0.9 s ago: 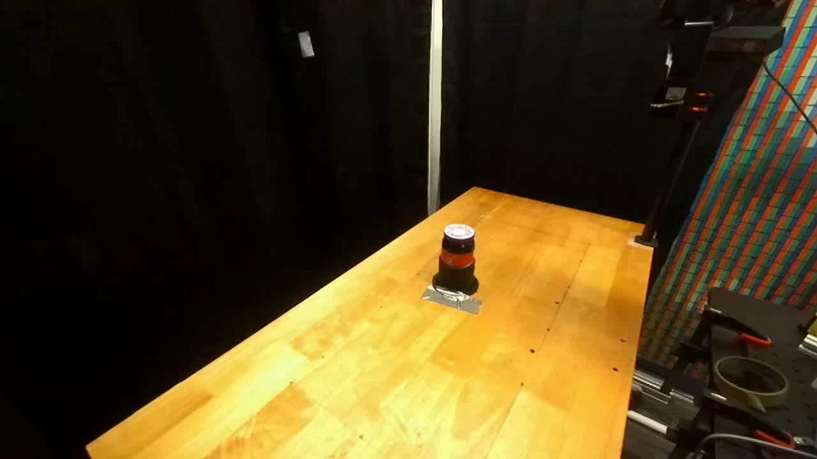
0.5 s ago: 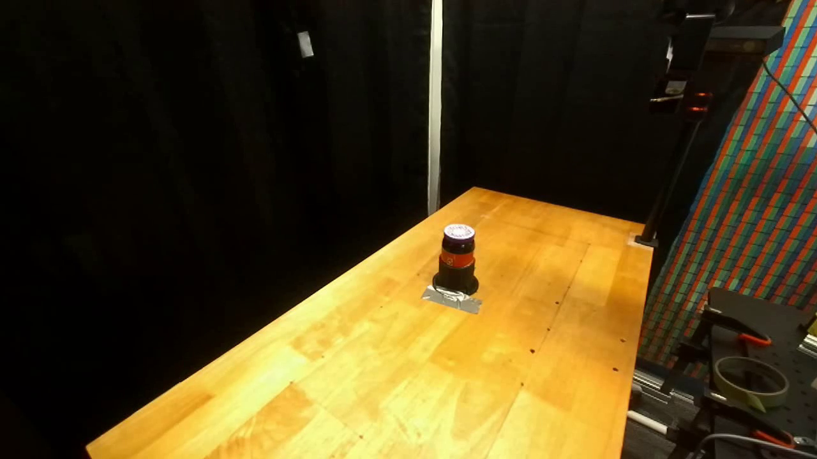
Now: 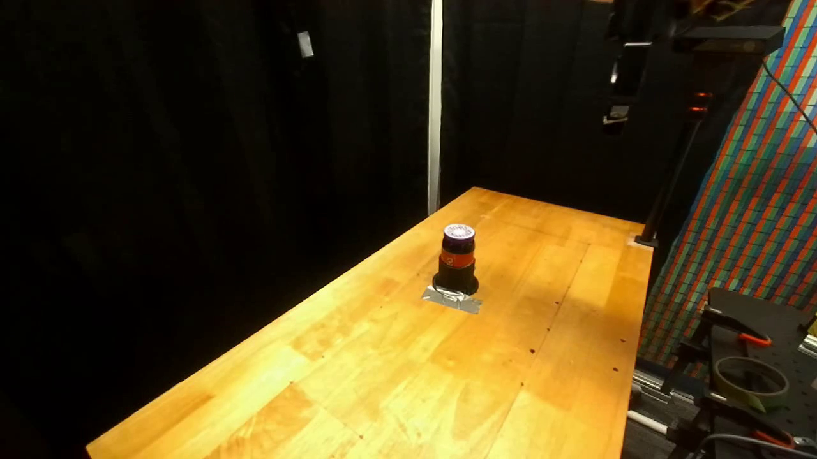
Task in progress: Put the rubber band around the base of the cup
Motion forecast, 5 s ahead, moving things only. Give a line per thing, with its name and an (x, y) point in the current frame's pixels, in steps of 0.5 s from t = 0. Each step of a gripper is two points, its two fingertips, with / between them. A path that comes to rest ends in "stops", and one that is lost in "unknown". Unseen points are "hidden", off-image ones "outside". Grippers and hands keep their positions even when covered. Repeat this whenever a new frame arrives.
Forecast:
thin rubber band: (615, 120) (502, 176) (458, 205) (449, 222) (450, 232) (461, 235) (466, 238) (467, 242) stops
gripper: (610, 129)/(612, 135) (505, 178)/(489, 194) (466, 203)/(445, 221) (457, 218)/(437, 235) (459, 229)/(439, 246) (473, 236)/(455, 251) (480, 239)/(463, 251) (488, 246)/(471, 260) (486, 251)/(473, 262) (482, 256)/(479, 259) (480, 251)/(479, 252)

